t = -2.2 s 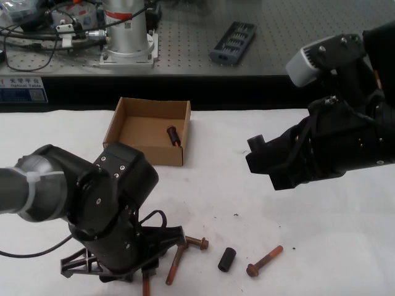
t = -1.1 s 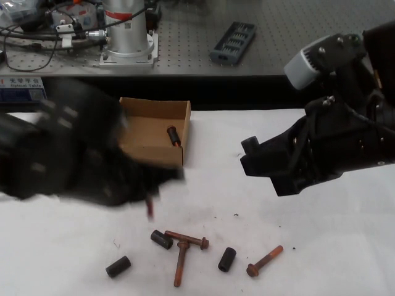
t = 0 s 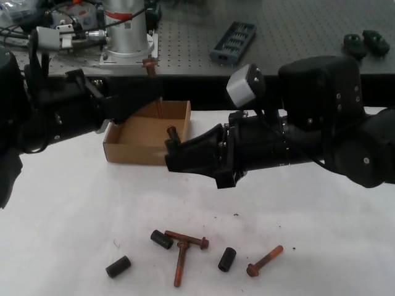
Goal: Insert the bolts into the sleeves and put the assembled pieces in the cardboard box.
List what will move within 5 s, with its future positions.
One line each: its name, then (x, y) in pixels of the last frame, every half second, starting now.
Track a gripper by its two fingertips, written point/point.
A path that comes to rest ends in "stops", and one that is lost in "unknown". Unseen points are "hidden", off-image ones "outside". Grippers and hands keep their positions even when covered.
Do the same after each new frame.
rusty bolt: (155, 87) (178, 112) (191, 127) (196, 125) (201, 127) (203, 133) (205, 138) (207, 141) (207, 141) (208, 141) (211, 171)
black sleeve: (173, 151) (200, 168) (217, 178) (218, 177) (216, 178) (212, 181) (208, 184) (207, 181) (208, 173) (208, 164) (210, 164)
robot's left gripper: (155, 110)/(158, 109) (191, 144)/(194, 144) (189, 147)/(192, 148) (196, 142)/(199, 142) (199, 151)/(202, 151) (203, 159)/(205, 159) (204, 159)/(207, 159) (205, 159)/(207, 159) (205, 159)/(207, 159) (206, 160)/(208, 160) (200, 160)/(213, 163)
robot's right gripper: (183, 156)/(185, 153) (208, 176)/(210, 173) (215, 187)/(217, 184) (216, 185)/(218, 182) (215, 186)/(217, 183) (214, 188)/(215, 185) (204, 195)/(206, 192) (203, 188)/(205, 185) (204, 185)/(206, 183) (206, 169)/(208, 166) (208, 170)/(209, 168)

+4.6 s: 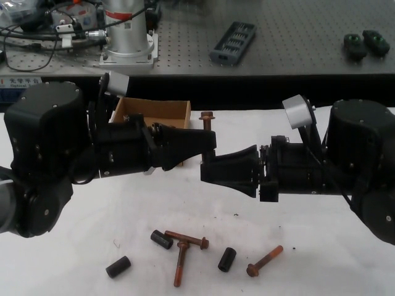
rusty bolt: (208, 141) (212, 166) (208, 135) (173, 107) (148, 128) (151, 134) (155, 139) stops
black sleeve: (209, 163) (211, 158) (207, 127) (172, 101) (147, 122) (151, 130) (155, 138) hidden hidden hidden hidden
robot's left gripper: (206, 160)/(208, 160) (200, 159)/(213, 162) (108, 165)/(130, 168) (59, 160)/(86, 163) (54, 160)/(82, 160) (47, 166)/(77, 165) (52, 162)/(80, 162) (97, 192)/(126, 190) (151, 257)/(178, 254) (165, 275)/(190, 272) (157, 278)/(182, 279)
robot's right gripper: (206, 169)/(208, 167) (210, 170)/(211, 168) (202, 126)/(204, 125) (163, 112)/(167, 113) (145, 123)/(149, 123) (150, 123)/(154, 123) (153, 108)/(168, 109) (206, 90)/(221, 86) (258, 143)/(275, 142) (262, 167)/(279, 165) (262, 167)/(279, 165)

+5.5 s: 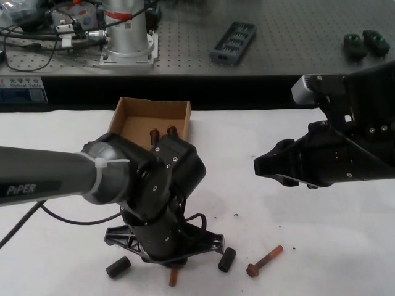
rusty bolt: (177, 263) (202, 226) (188, 201) (134, 196) (105, 193) (88, 189) (86, 186) (85, 185) (84, 185) (88, 168) (133, 140)
black sleeve: hidden hidden (162, 239) (162, 239) (162, 239) (162, 239) (162, 239) hidden hidden (171, 174) (191, 186)
robot's left gripper: (162, 282)/(169, 282) (179, 280)/(184, 280) (196, 195)/(202, 194) (118, 214)/(123, 213) (93, 200)/(98, 199) (82, 217)/(87, 215) (81, 213)/(86, 211) (81, 213)/(86, 211) (81, 213)/(86, 211) (69, 196)/(74, 194) (137, 167)/(141, 165)
robot's right gripper: (262, 164)/(279, 163) (263, 170)/(280, 167) (277, 185)/(288, 180) (235, 204)/(245, 198) (179, 234)/(188, 226) (166, 258)/(175, 248) (148, 230)/(156, 221) (158, 243)/(166, 234) (163, 242)/(168, 236) (157, 216)/(162, 212) (206, 186)/(209, 182)

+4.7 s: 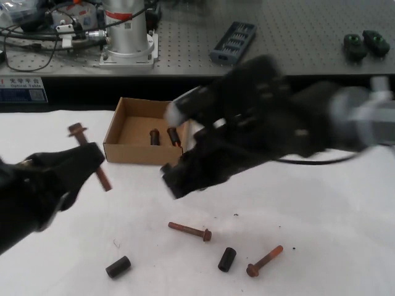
rusty bolt: (91, 157) (160, 129) (180, 133) (199, 138) (201, 128) (205, 125) (206, 123) (206, 123) (206, 123) (205, 125) (204, 128)
black sleeve: (171, 174) (204, 195) (215, 191) (225, 187) (220, 191) (212, 196) (207, 183) (209, 175) (212, 169) (211, 163) (208, 154)
robot's left gripper: (88, 185)/(93, 183) (159, 152)/(163, 150) (176, 155)/(180, 153) (195, 161)/(199, 159) (198, 151)/(202, 150) (202, 152)/(206, 153) (203, 147)/(206, 147) (203, 146)/(207, 146) (203, 146)/(207, 146) (203, 146)/(206, 146) (204, 152)/(207, 152)
robot's right gripper: (172, 179)/(177, 175) (205, 203)/(208, 198) (224, 194)/(227, 190) (225, 192)/(227, 188) (217, 203)/(219, 199) (212, 203)/(213, 199) (204, 189)/(205, 185) (207, 181)/(209, 177) (211, 174)/(212, 170) (210, 171)/(212, 167) (206, 156)/(208, 152)

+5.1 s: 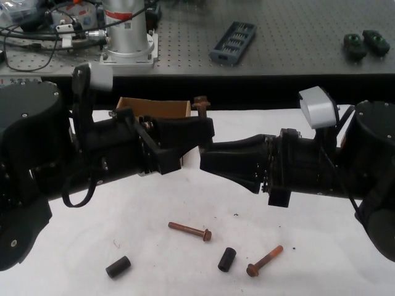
rusty bolt: hidden hidden hidden hidden (156, 141) (154, 140) (151, 140) (149, 140) (143, 140) (138, 140) (138, 140)
black sleeve: hidden hidden (156, 140) (156, 140) (156, 140) (154, 140) (151, 140) (149, 140) (143, 140) (138, 140) (138, 140)
rusty bolt: (204, 128) (221, 154) (212, 127) (190, 117) (164, 112) (161, 119) (164, 128) (166, 138) (161, 142) (156, 144) (156, 144)
black sleeve: (207, 152) (220, 145) (211, 120) (188, 111) (161, 106) (158, 114) (161, 126) (164, 137) (160, 142) (155, 144) (155, 144)
robot's left gripper: (204, 152)/(208, 153) (199, 151)/(216, 158) (164, 139)/(185, 146) (76, 155)/(106, 162) (46, 179)/(69, 184) outside/(17, 190) outside/(15, 197) outside/(21, 199) (9, 197)/(31, 203) (10, 197)/(32, 204) (15, 196)/(36, 205)
robot's right gripper: (206, 156)/(207, 153) (219, 150)/(220, 147) (212, 129)/(213, 128) (179, 100)/(182, 100) (157, 103)/(160, 103) (156, 112)/(160, 112) (157, 109)/(162, 109) (150, 110)/(164, 109) (169, 118)/(177, 114) (180, 196)/(189, 187) (187, 236)/(194, 224)

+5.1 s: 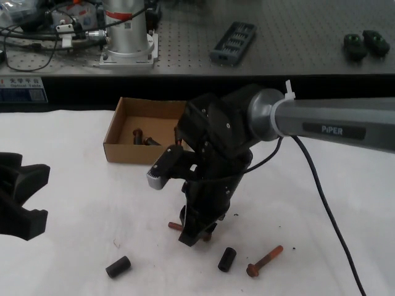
rusty bolt: (191, 231) (191, 231) (190, 239) (188, 250) hidden hidden hidden hidden (157, 295) stops
robot's left gripper: (14, 196)/(36, 204) (14, 196)/(36, 205) (14, 196)/(36, 205) outside/(20, 204) outside/(1, 229) outside/(8, 232) (28, 229)/(43, 243) (116, 251)/(132, 271) outside outside outside
robot's right gripper: (188, 238)/(195, 226) (188, 232)/(194, 220) (197, 230)/(198, 227) (180, 287)/(181, 283) outside (159, 292)/(157, 274) (197, 205)/(202, 193) (227, 192)/(237, 186) (226, 178)/(238, 176) (274, 177)/(284, 179) (272, 185)/(282, 188)

